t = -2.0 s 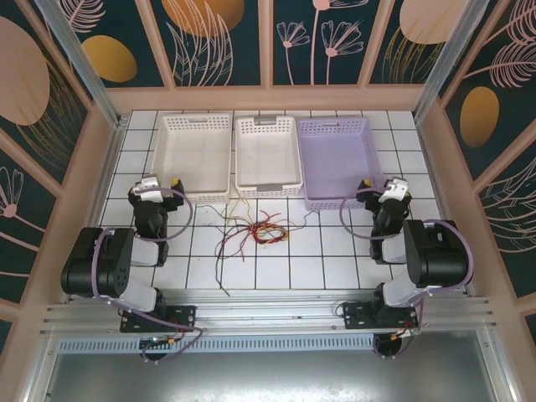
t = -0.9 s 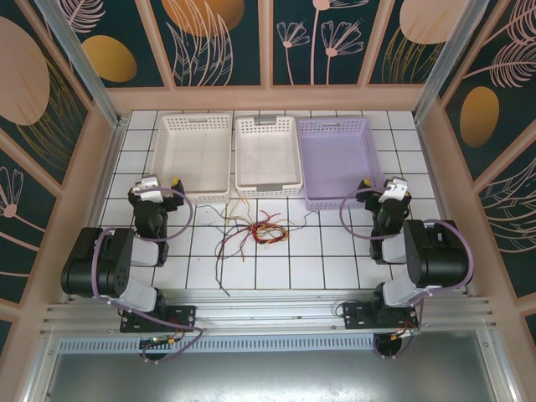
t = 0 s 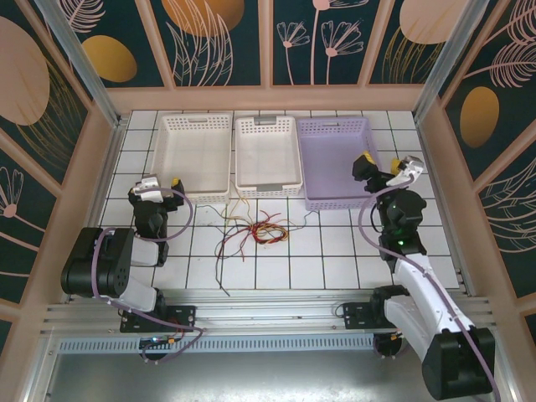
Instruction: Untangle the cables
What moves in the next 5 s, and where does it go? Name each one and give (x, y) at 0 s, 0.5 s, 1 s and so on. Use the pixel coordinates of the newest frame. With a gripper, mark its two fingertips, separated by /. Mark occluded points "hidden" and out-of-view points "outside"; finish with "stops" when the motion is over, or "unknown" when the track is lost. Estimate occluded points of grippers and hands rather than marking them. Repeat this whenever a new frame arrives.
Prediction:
tangled cable bundle: (256, 232) (256, 232) (256, 232) (256, 232) (256, 232) (256, 232) (256, 232) (256, 232) (256, 229) (257, 221) (257, 210)
red cable: (260, 234) (260, 234) (260, 234) (260, 234) (260, 234) (260, 234) (260, 234) (259, 234) (259, 230) (259, 221) (258, 209)
robot's left gripper: (143, 184)/(173, 179) (139, 171)/(169, 165) (135, 157)/(163, 146) (150, 181)/(174, 169) (163, 190)/(186, 178) (170, 192)/(194, 182) stops
robot's right gripper: (366, 152)/(392, 159) (357, 163)/(377, 173) (339, 167)/(362, 174) (307, 176)/(333, 179) (275, 204)/(297, 201) (249, 228)/(266, 223) (250, 229)/(260, 226) (246, 234)/(260, 229) (255, 237)/(265, 234) (258, 228)/(259, 228) (267, 210)/(268, 210)

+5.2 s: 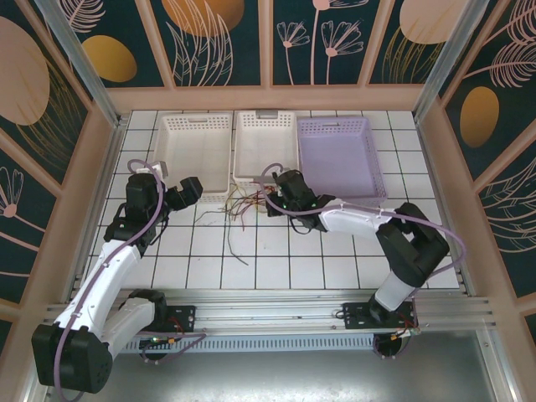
tangled cable bundle: (256, 204) (255, 198) (255, 200) (256, 203) (259, 200) (263, 195) (264, 197) (265, 200) (263, 203) (260, 207) (258, 210)
red cable: (257, 203) (255, 196) (255, 198) (255, 201) (259, 197) (264, 192) (265, 194) (265, 197) (265, 201) (263, 206) (262, 211)
robot's left gripper: (171, 191)/(196, 182) (175, 189)/(199, 181) (198, 190)/(213, 187) (218, 194)/(230, 192) (248, 203)/(260, 208) (253, 209)/(257, 212) (247, 205)/(256, 211) (248, 208)/(249, 208) (248, 214)/(248, 214) (244, 212)/(244, 212) (239, 205)/(240, 205)
robot's right gripper: (269, 200)/(270, 200) (264, 196)/(265, 196) (275, 200)/(275, 200) (277, 201)/(277, 200) (281, 195)/(281, 194) (286, 191)/(286, 191) (286, 199)/(286, 198) (290, 201)/(290, 200) (307, 200)/(307, 200) (309, 203)/(310, 204) (303, 207)/(309, 208)

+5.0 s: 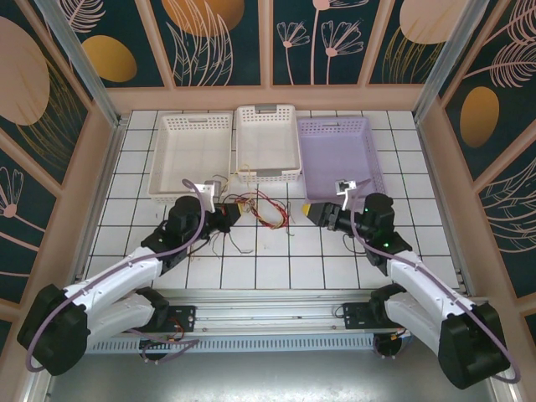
tangled cable bundle: (258, 210) (258, 214) (258, 221) (262, 222) (270, 226) (274, 227) (272, 223) (271, 220) (265, 215) (254, 207) (253, 204)
red cable: (262, 211) (262, 215) (262, 223) (266, 224) (273, 226) (276, 226) (274, 222) (273, 219) (266, 212) (255, 201) (253, 198)
robot's left gripper: (239, 205)/(240, 205) (239, 211)/(240, 211) (242, 212)/(242, 212) (242, 212)/(243, 212) (235, 210)/(248, 213) (247, 213)/(259, 218) (277, 228)/(288, 237) (273, 210)/(289, 219) (277, 213)/(277, 213) (260, 199)/(261, 199) (251, 190)/(251, 190)
robot's right gripper: (303, 207)/(309, 208) (287, 209)/(292, 208) (273, 215)/(279, 213) (274, 214)/(274, 214) (282, 199)/(282, 199) (285, 184)/(285, 184) (279, 174)/(279, 174) (272, 183)/(272, 183) (275, 181)/(275, 181) (298, 181)/(307, 179) (289, 222)/(299, 216)

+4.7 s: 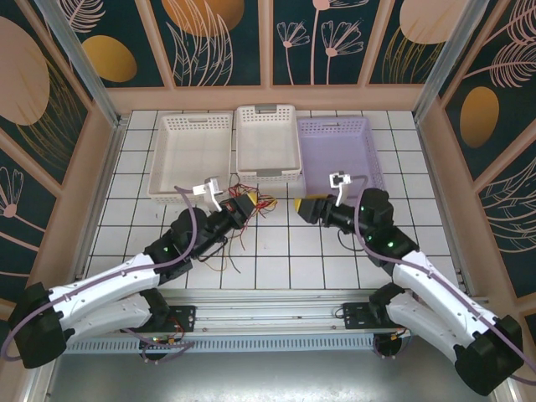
tangled cable bundle: (251, 204) (254, 203) (256, 203) (258, 203) (262, 208) (279, 214) (283, 218) (283, 220) (275, 222) (268, 224) (264, 224)
red cable: (252, 199) (254, 198) (255, 199) (256, 199) (261, 204) (278, 211) (283, 215) (282, 217) (273, 221) (265, 223) (260, 224)
robot's left gripper: (253, 195)/(254, 195) (252, 191)/(252, 191) (253, 193)/(253, 192) (249, 195)/(249, 194) (245, 201)/(245, 200) (248, 213)/(258, 209) (258, 214)/(268, 214) (265, 228)/(275, 231) (262, 236)/(276, 244) (246, 233)/(257, 245) (233, 231)/(243, 246)
robot's right gripper: (295, 201)/(305, 198) (281, 222)/(291, 213) (271, 203)/(285, 195) (277, 193)/(278, 193) (297, 189)/(297, 189) (309, 193)/(309, 193) (305, 196)/(305, 196) (304, 193)/(304, 193) (295, 194)/(295, 194) (295, 192)/(295, 192) (289, 192)/(289, 192)

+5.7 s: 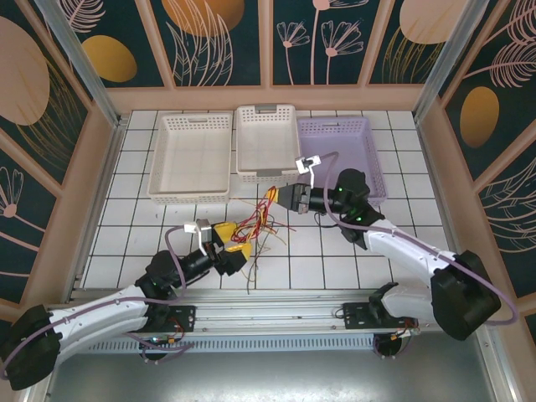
tangled cable bundle: (258, 224) (255, 227) (254, 228) (257, 229) (259, 237) (260, 236) (262, 234) (263, 234) (264, 232) (287, 221) (314, 211)
red cable: (253, 224) (249, 227) (247, 225) (250, 224) (254, 228) (254, 227) (256, 226) (256, 226) (256, 227) (256, 228) (236, 215)
robot's left gripper: (239, 227)/(250, 244) (244, 233)/(246, 236) (241, 233)/(241, 233) (249, 234)/(249, 234) (253, 232)/(253, 232) (253, 231)/(253, 231) (254, 233)/(254, 233) (254, 234)/(254, 234) (254, 235)/(254, 235) (250, 238)/(250, 238) (228, 222)/(228, 222)
robot's right gripper: (268, 194)/(268, 194) (262, 201)/(262, 201) (263, 201)/(263, 201) (278, 192)/(283, 191) (274, 215)/(278, 215) (280, 209)/(286, 209) (276, 204)/(281, 205) (273, 204)/(277, 206) (276, 205)/(276, 205) (312, 189)/(312, 189) (341, 182)/(341, 182)

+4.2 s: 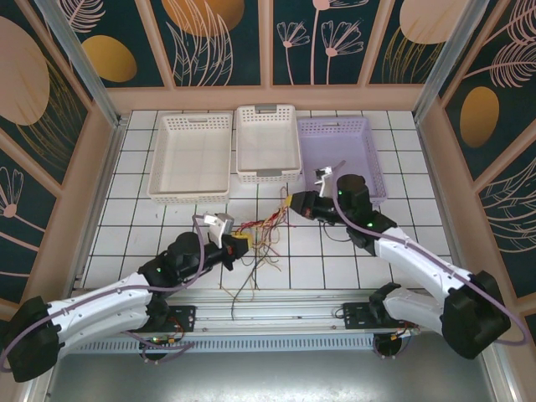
tangled cable bundle: (268, 232) (300, 214) (323, 209) (323, 210) (322, 210) (322, 211) (312, 207) (305, 204) (298, 201) (289, 204) (285, 207)
red cable: (256, 227) (255, 229) (223, 205) (211, 192) (199, 180) (188, 167) (206, 157) (209, 154) stops
robot's left gripper: (251, 237)/(251, 237) (246, 238)/(246, 238) (213, 213)/(213, 213) (204, 179)/(204, 179) (194, 145)/(194, 145) (187, 154)/(187, 154) (183, 156)/(203, 151) (181, 157)/(202, 149) (240, 191)/(254, 194) (254, 202)/(265, 212) (257, 205)/(264, 213)
robot's right gripper: (287, 200)/(287, 200) (325, 183)/(325, 183) (350, 184)/(350, 184) (347, 187)/(347, 187) (347, 187)/(347, 187) (344, 184)/(344, 184) (332, 179)/(332, 179) (325, 174)/(325, 174) (315, 168)/(315, 168) (306, 172)/(306, 172) (299, 176)/(299, 176)

